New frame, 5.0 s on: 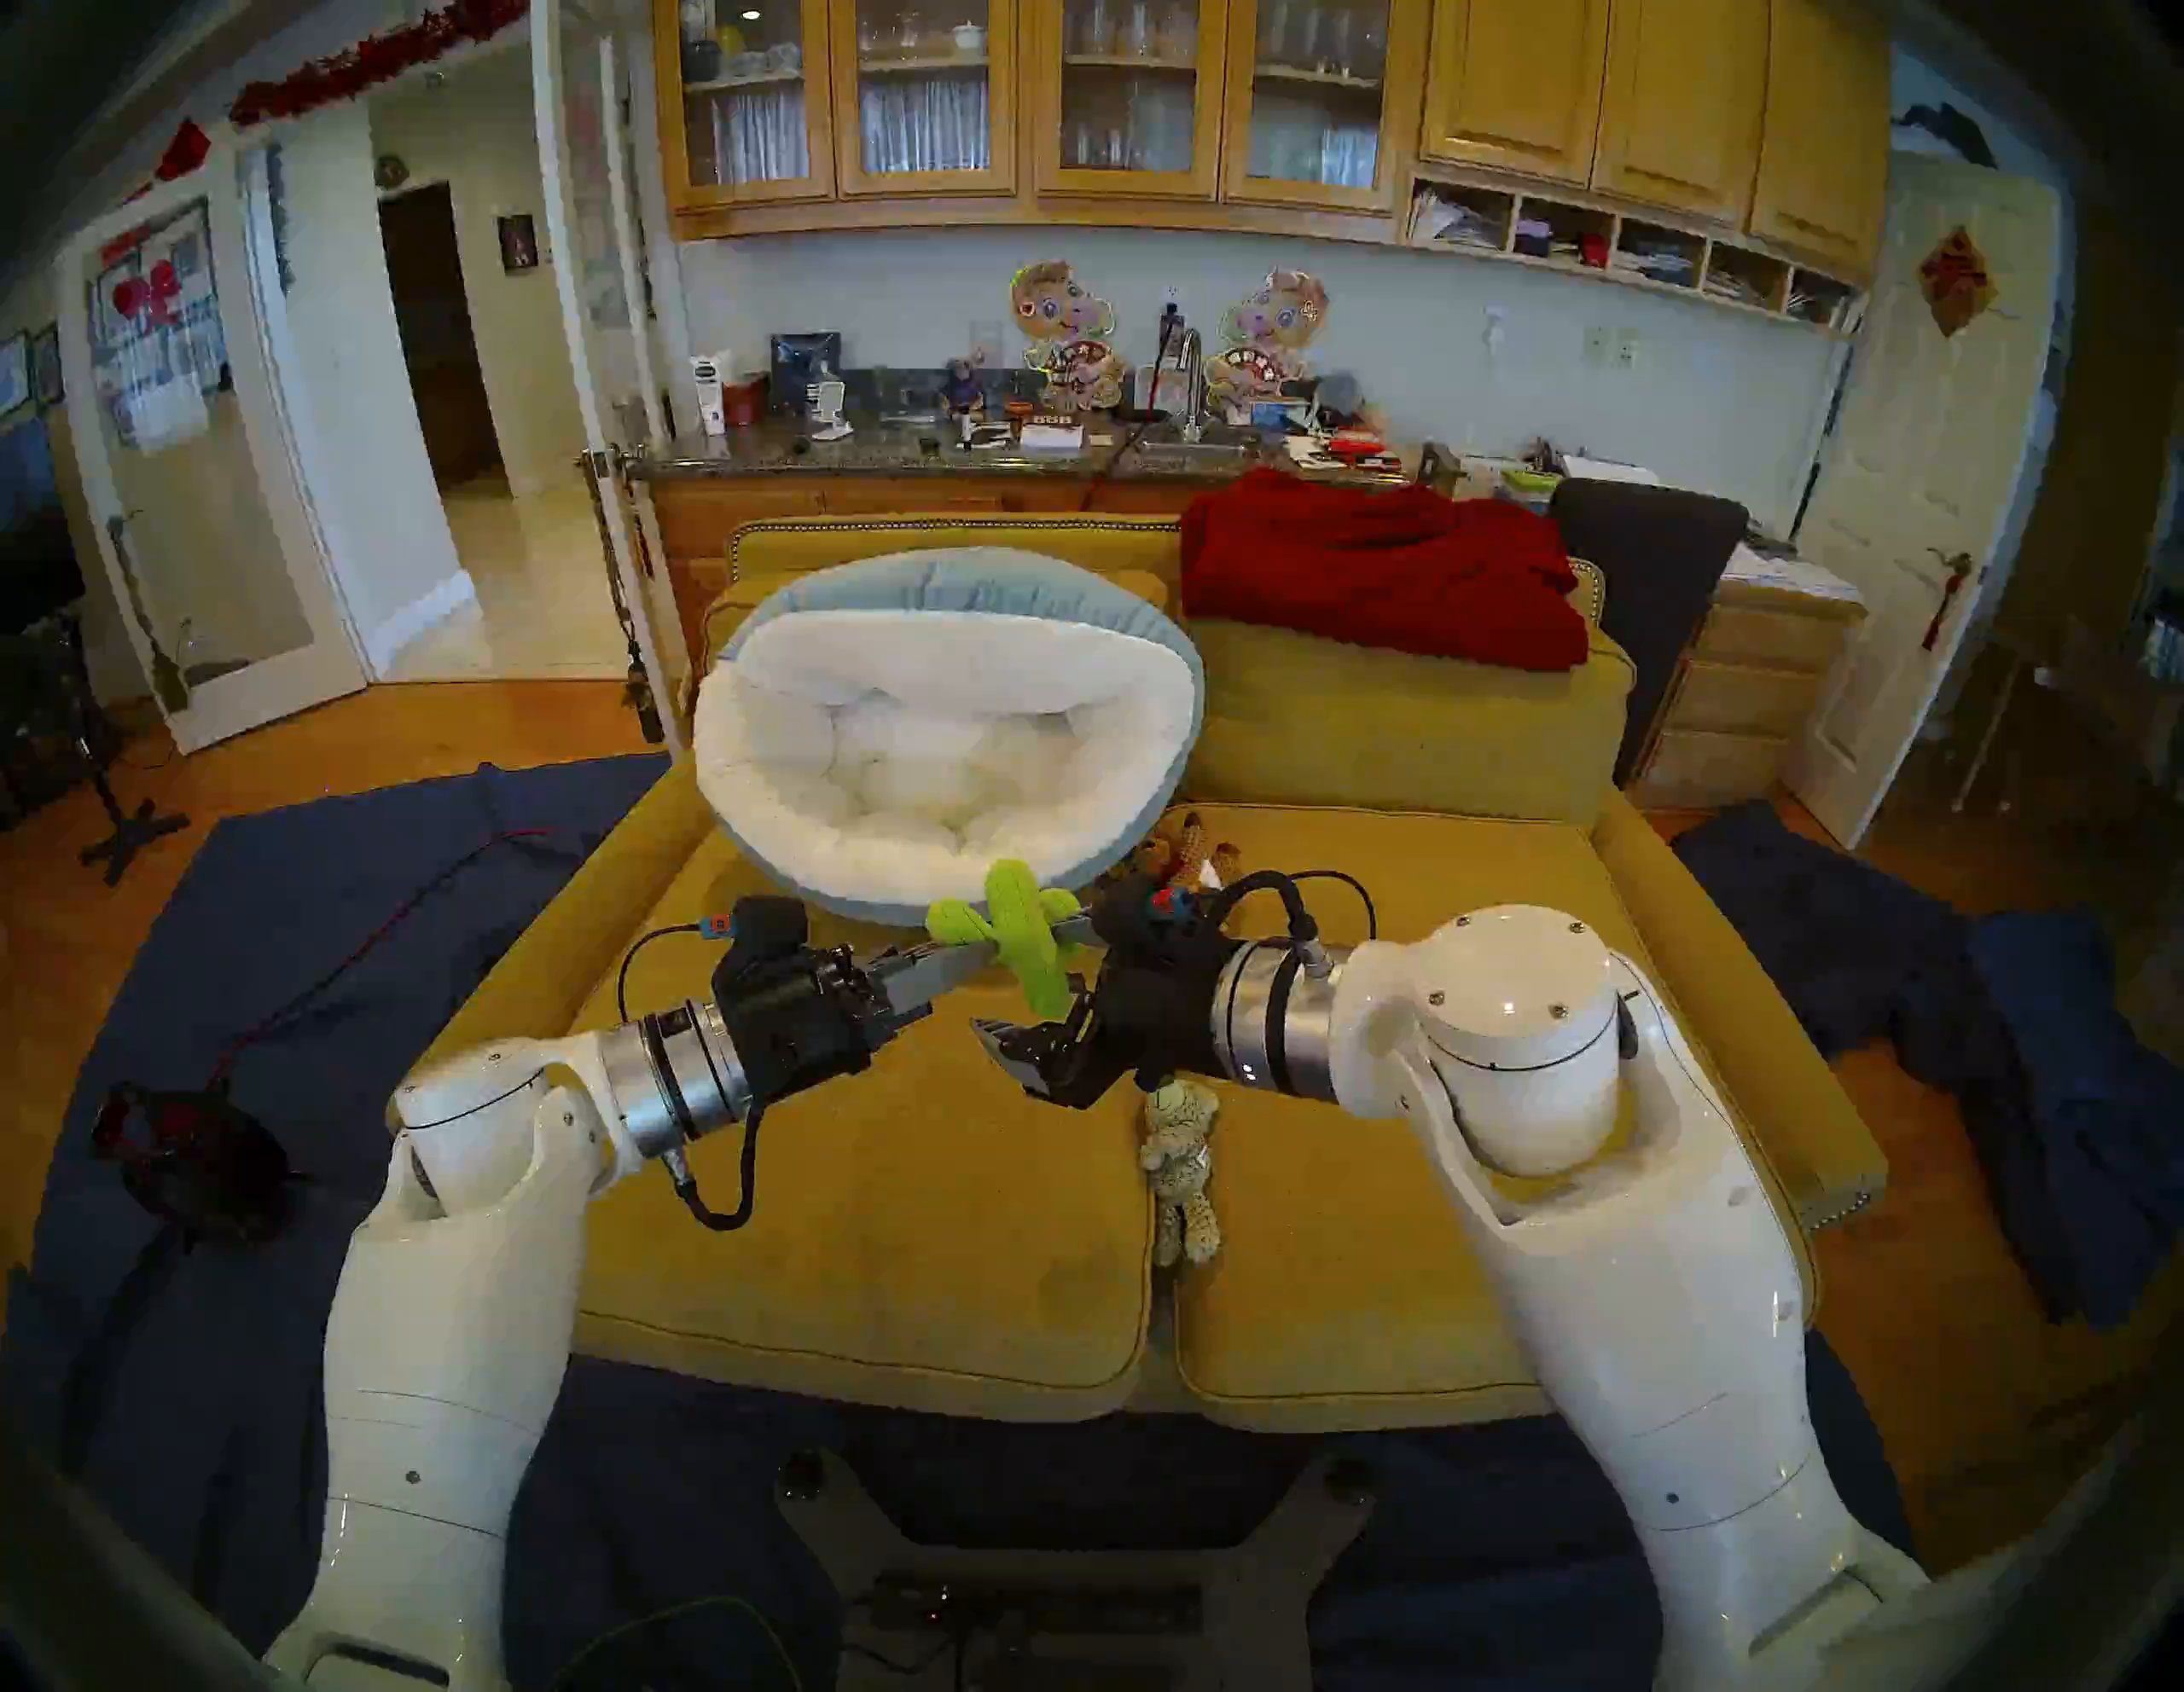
green cactus plush toy: (1014, 928) (973, 918) (925, 884) (876, 819) (854, 765) (844, 752) (840, 764) stops
robot's left gripper: (934, 963)/(935, 964) (900, 956)/(902, 956) (856, 923)/(858, 924) (801, 850)/(803, 850) (797, 790)/(799, 790) (793, 763)/(796, 763) (794, 780)/(797, 780) (783, 766)/(786, 766) (776, 759)/(779, 759) (781, 774)/(784, 774) (804, 764)/(807, 763)
robot's right gripper: (1090, 942)/(1023, 1029) (1119, 949)/(1053, 1038) (1173, 985)/(1109, 1071) (1195, 1003)/(1132, 1087) (1195, 1001)/(1131, 1085) (1196, 1004)/(1132, 1087) (1196, 1008)/(1132, 1091) stops

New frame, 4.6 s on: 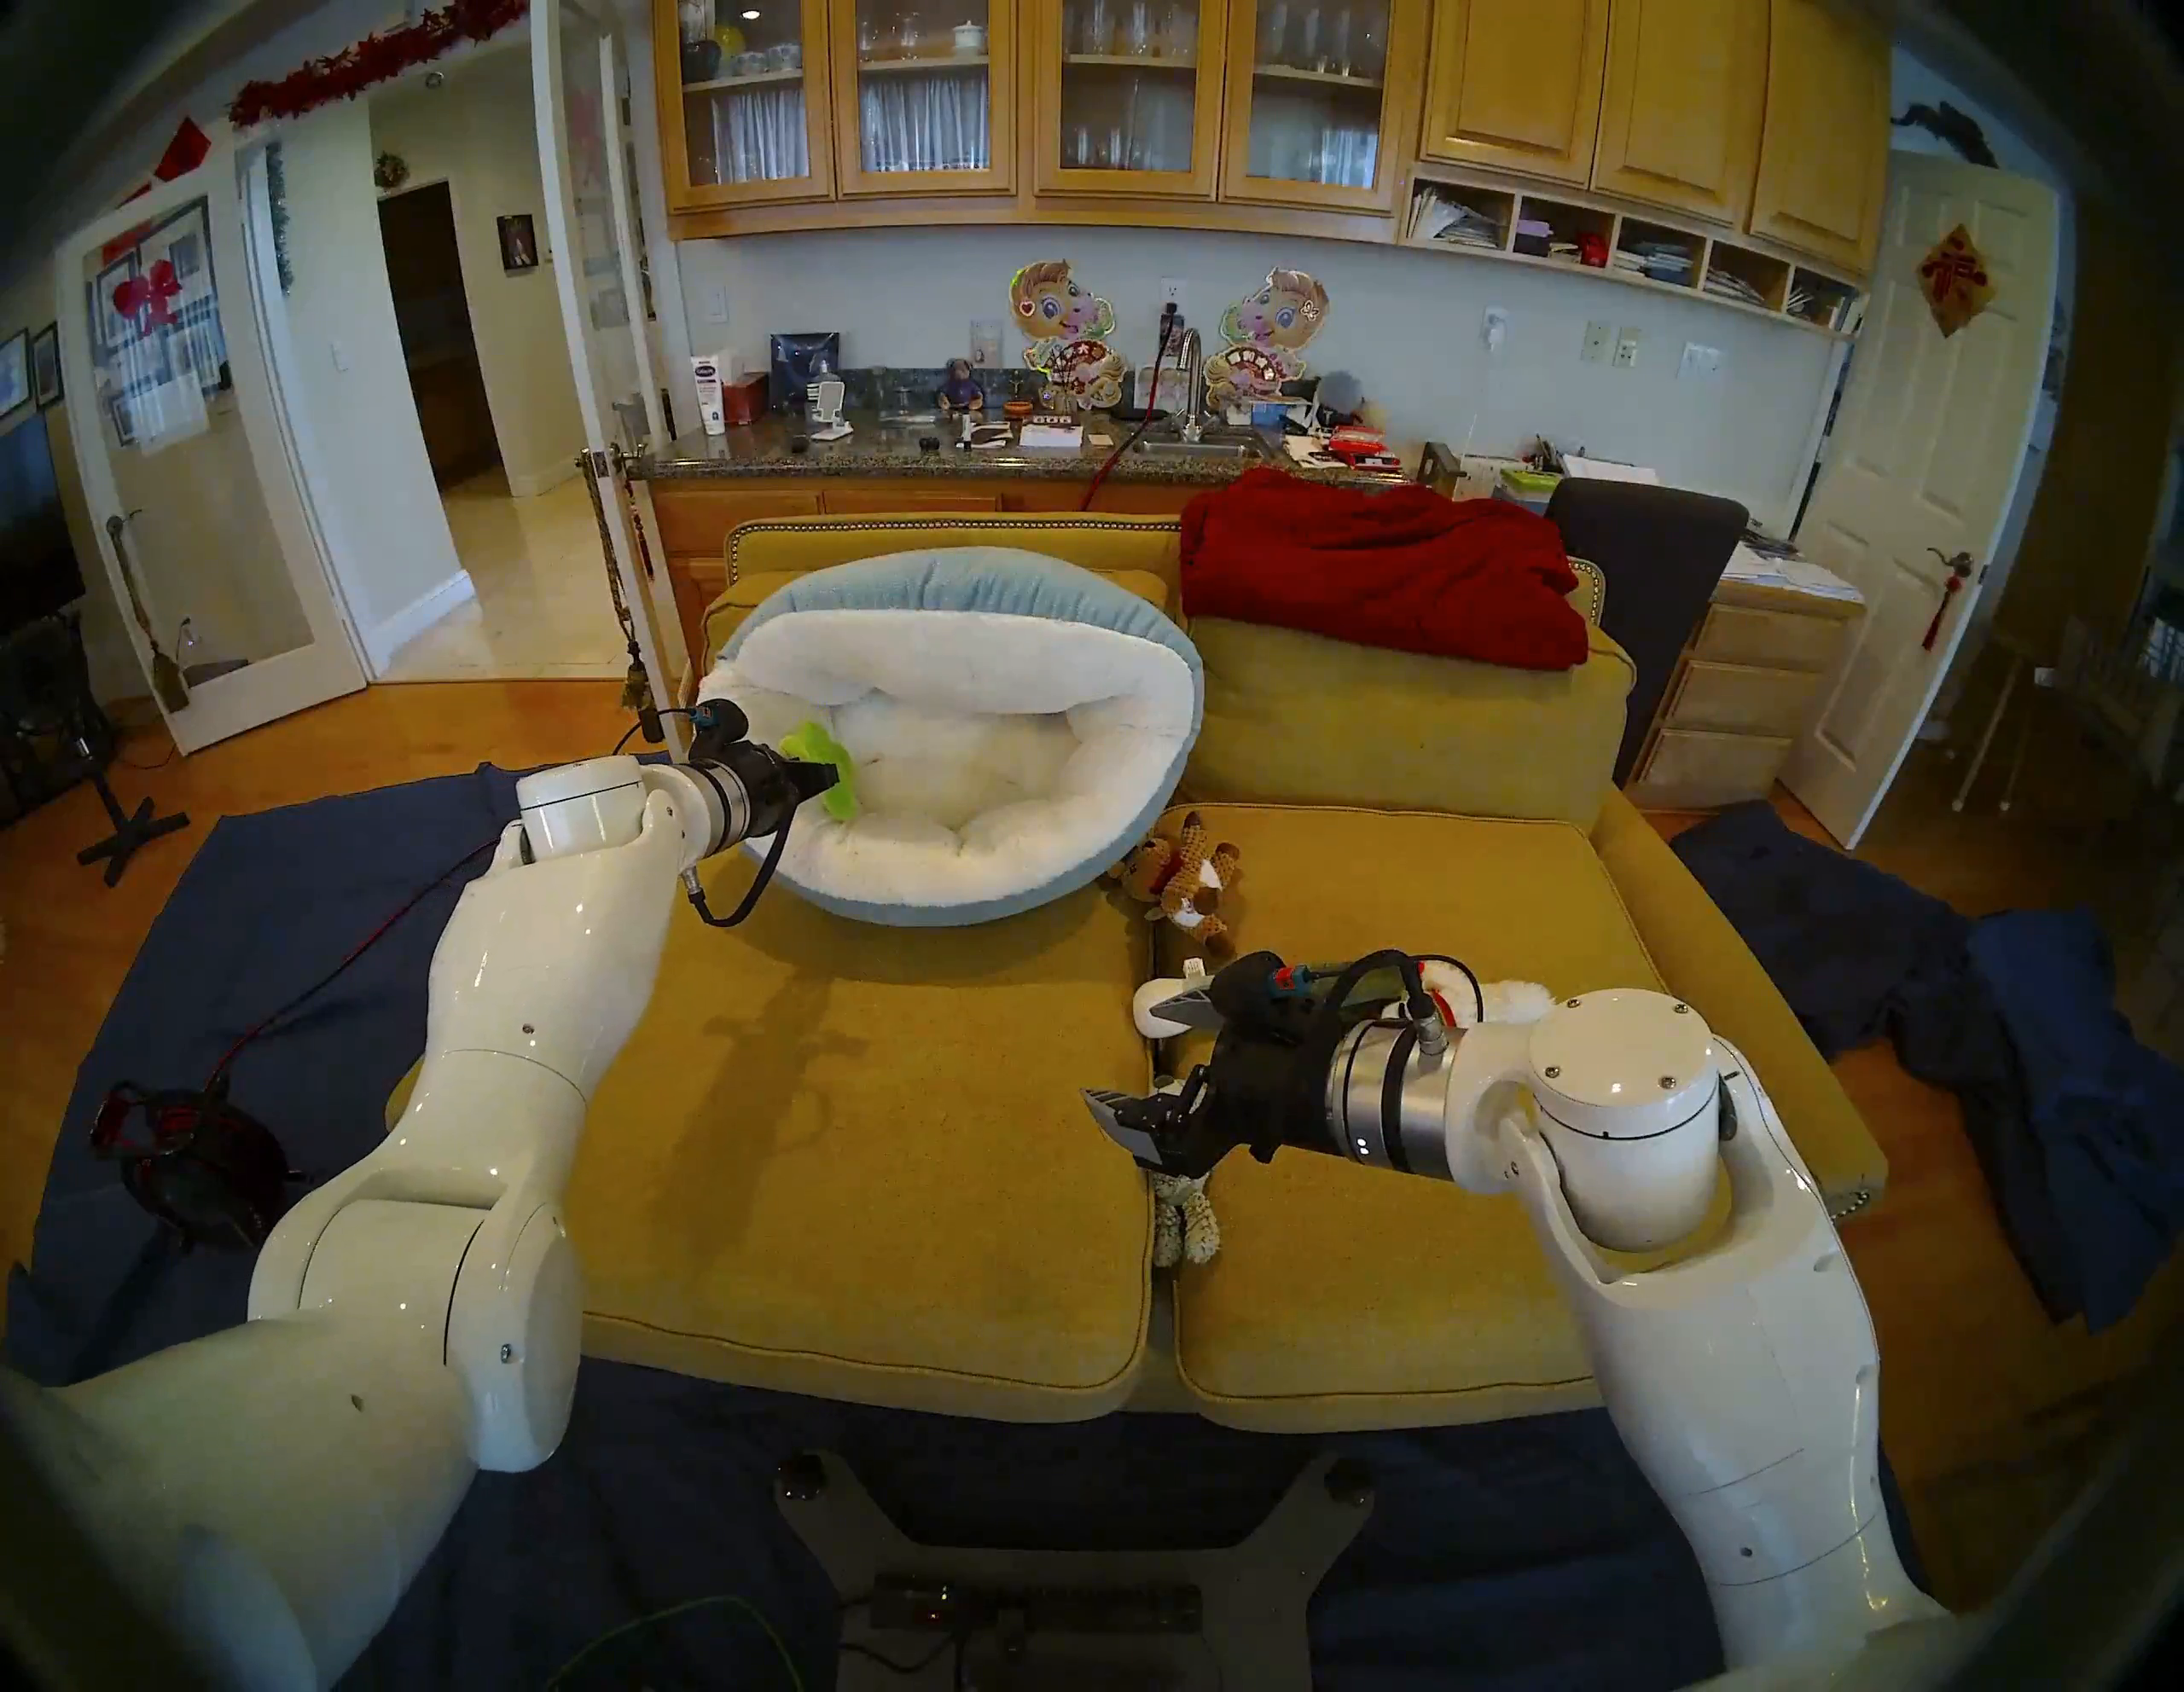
robot's left gripper: (784, 775)/(787, 774) (809, 762)/(812, 761) (791, 765)/(860, 741) (922, 729)/(990, 716) (1037, 766)/(1102, 772) (1019, 769)/(1077, 791) (943, 862)/(992, 897) (896, 876)/(944, 922) (871, 899)/(924, 943) stops
robot's right gripper: (1197, 1022)/(1134, 1101) (1196, 1022)/(1133, 1101) (1195, 1021)/(1132, 1099) (1193, 1006)/(1129, 1088) (1194, 1003)/(1129, 1085) (1194, 1002)/(1130, 1084) (1194, 1001)/(1131, 1084) (1240, 1061)/(1176, 1137) (1230, 1111)/(1166, 1183) (1225, 1113)/(1162, 1185) (1215, 1120)/(1154, 1190)

